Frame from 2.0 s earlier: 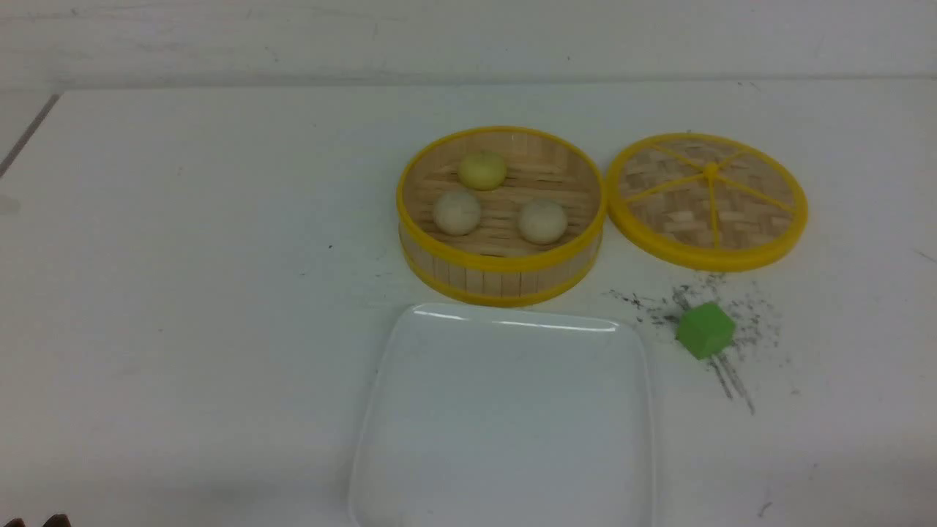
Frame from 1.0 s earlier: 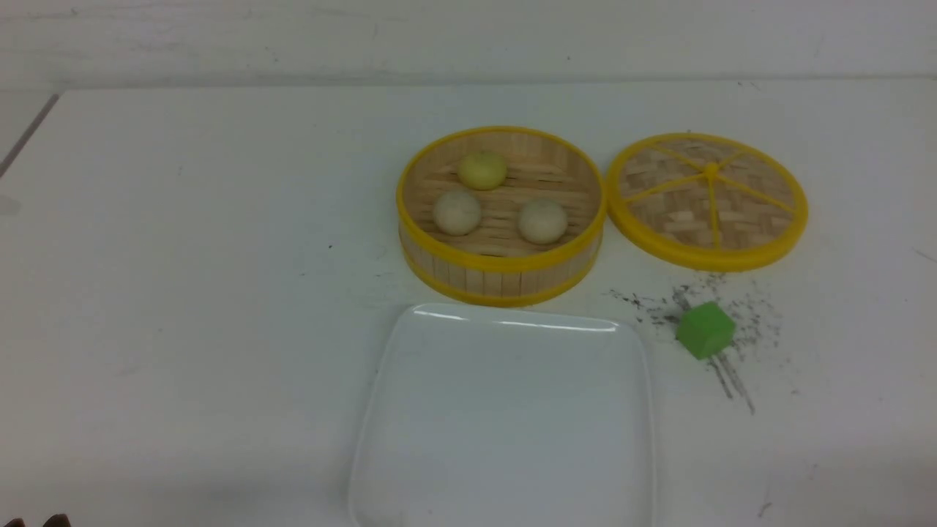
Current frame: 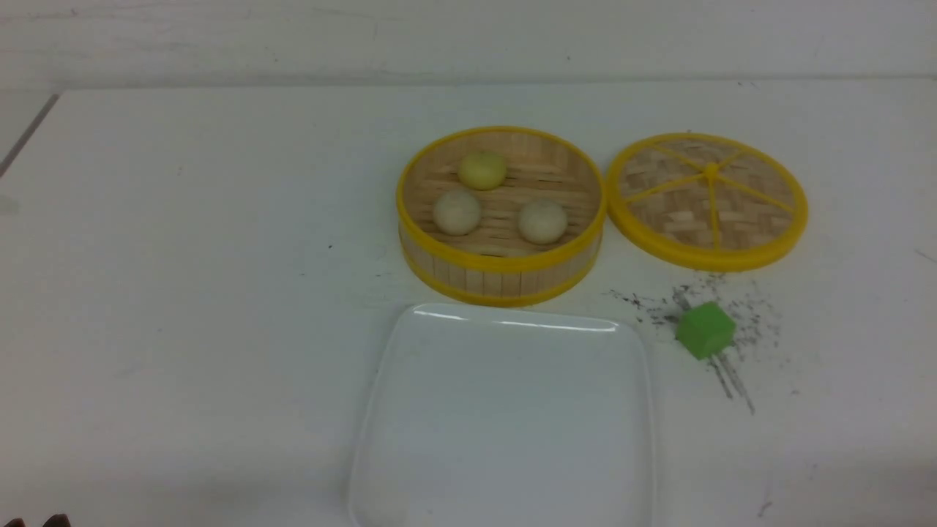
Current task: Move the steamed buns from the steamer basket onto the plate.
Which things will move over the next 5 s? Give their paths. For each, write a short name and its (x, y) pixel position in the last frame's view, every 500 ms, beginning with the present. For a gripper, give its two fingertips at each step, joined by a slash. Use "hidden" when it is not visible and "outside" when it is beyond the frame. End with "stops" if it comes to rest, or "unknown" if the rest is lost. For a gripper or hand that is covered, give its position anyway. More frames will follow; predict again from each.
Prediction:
robot's left gripper: outside outside outside outside outside/(6, 438) (7, 461)/(17, 440) (18, 462)/(47, 449) (31, 472)/(62, 460) (46, 481)/(76, 470) stops
robot's right gripper: outside outside outside outside outside outside (874, 167)/(900, 160) (697, 160)/(715, 156) (593, 161)/(605, 153) (573, 177)/(586, 167) (539, 214)/(550, 202)

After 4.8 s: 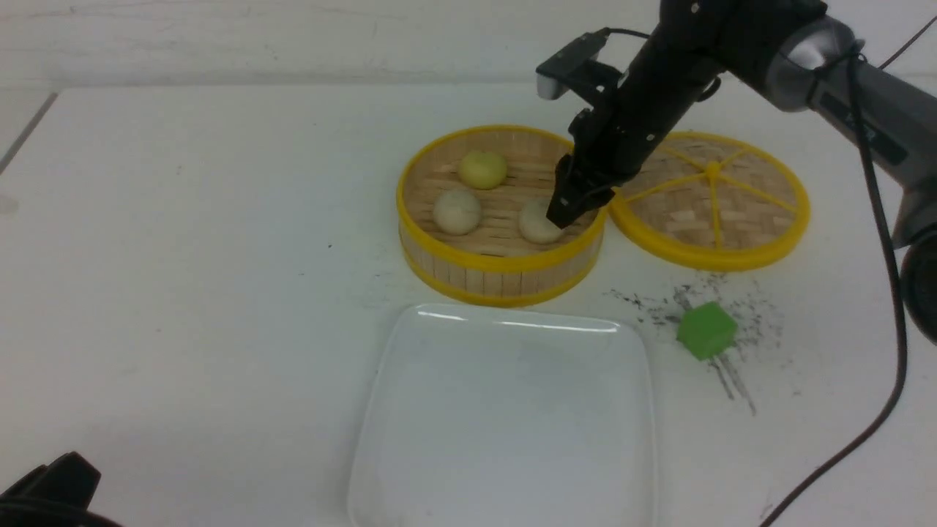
white steamed bun: (543, 221) (543, 221) (543, 219) (546, 195) (548, 174) (562, 196) (575, 218) (571, 397) (533, 431) (536, 427) (537, 456)
robot's right gripper: (549, 218)/(561, 206) (539, 208)/(553, 191) (530, 236)/(550, 213) (535, 217)/(536, 216) (549, 168)/(550, 167) (537, 151)/(538, 150) (574, 167)/(577, 166) (584, 404)/(586, 402) (527, 420)/(528, 418) (533, 428)/(541, 411) (545, 427)/(568, 372)

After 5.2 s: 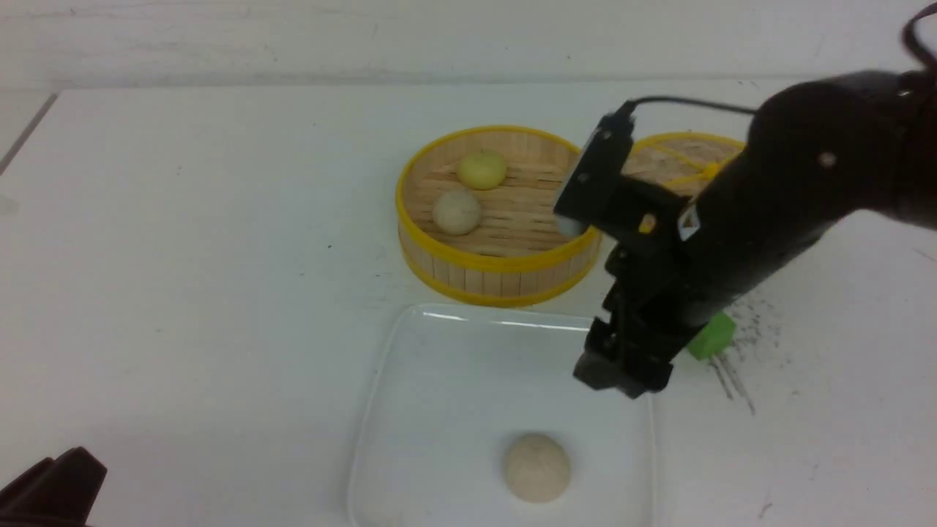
white steamed bun: (457, 212) (457, 212) (457, 212) (457, 212) (457, 212) (457, 212) (457, 212) (457, 212) (457, 212) (458, 194) (460, 177)
robot's left gripper: (53, 476)/(84, 466) (20, 243)/(62, 240) (75, 125)/(113, 125) (118, 61)/(152, 61) (230, 47)/(257, 50) (301, 112)/(320, 121) (396, 144)/(414, 160) (407, 169)/(423, 184) (442, 176)/(458, 192) (452, 199)/(463, 211) (457, 180)/(458, 181)
robot's right gripper: (574, 381)/(600, 322) (695, 378)/(742, 321) (832, 360)/(873, 302) outside outside outside outside outside stops

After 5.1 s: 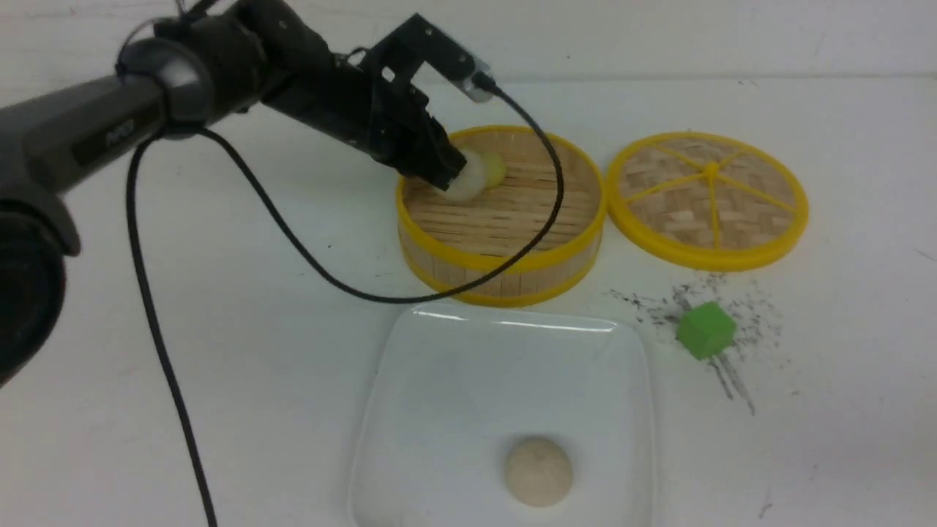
white steamed bun: (460, 174) (439, 208) (413, 366) (426, 401) (428, 416) (432, 452) (435, 479) stops
robot's left gripper: (458, 161)/(459, 163) (390, 164)/(392, 166) (411, 347)/(413, 348) (428, 384)/(431, 386) (422, 391)/(427, 394) (435, 423)/(439, 425) (430, 415)/(467, 428) (448, 201)/(478, 221) (382, 156)/(405, 178) (426, 151)/(447, 169) (458, 166)/(480, 183)

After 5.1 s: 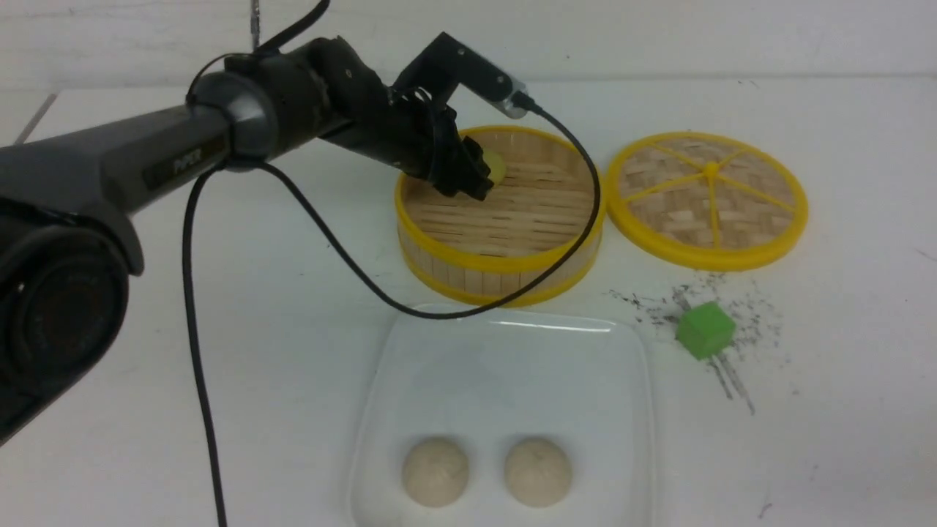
yellow steamed bun: (482, 170) (482, 170) (482, 170) (482, 170) (482, 170) (482, 170) (481, 167) (484, 172) (487, 158) (490, 141) (531, 196)
robot's left gripper: (463, 155)/(486, 174) (469, 139)/(495, 158) (466, 159)/(491, 179) (458, 161)/(483, 182) (453, 157)/(478, 177) (463, 110)/(488, 131) (462, 136)/(486, 157) (484, 168)/(485, 169) (490, 144)/(490, 144) (499, 114)/(500, 115) (489, 122)/(489, 122)

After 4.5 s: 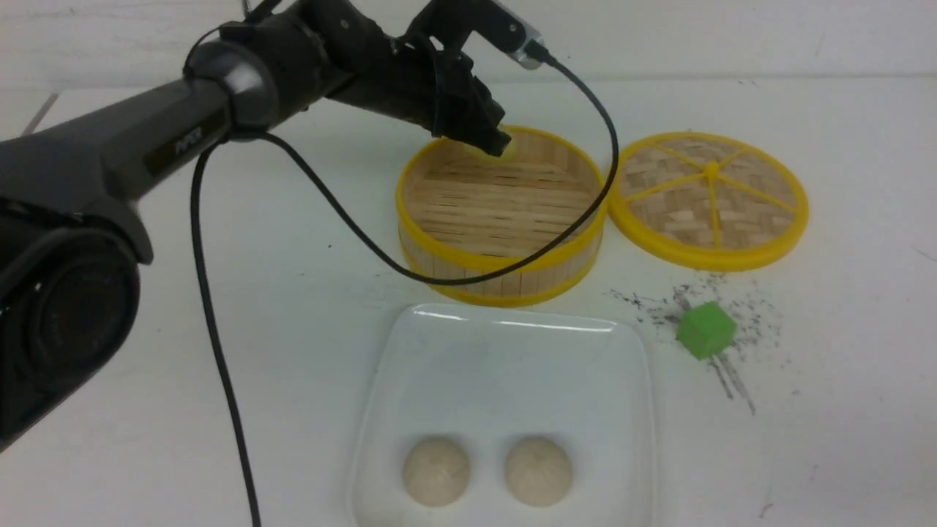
yellow steamed bun: (490, 141) (531, 196) (571, 252) (550, 294) (529, 336) (515, 369) (509, 388) (501, 403) (495, 411) stops
robot's left gripper: (499, 114)/(500, 115) (489, 122)/(489, 122) (574, 215)/(574, 215) (578, 283)/(579, 284) (545, 374)/(545, 375) (532, 333)/(532, 333) (513, 376)/(513, 377) (513, 381)/(515, 383) (486, 379)/(524, 412) (503, 283)/(547, 317) (452, 205)/(489, 239)

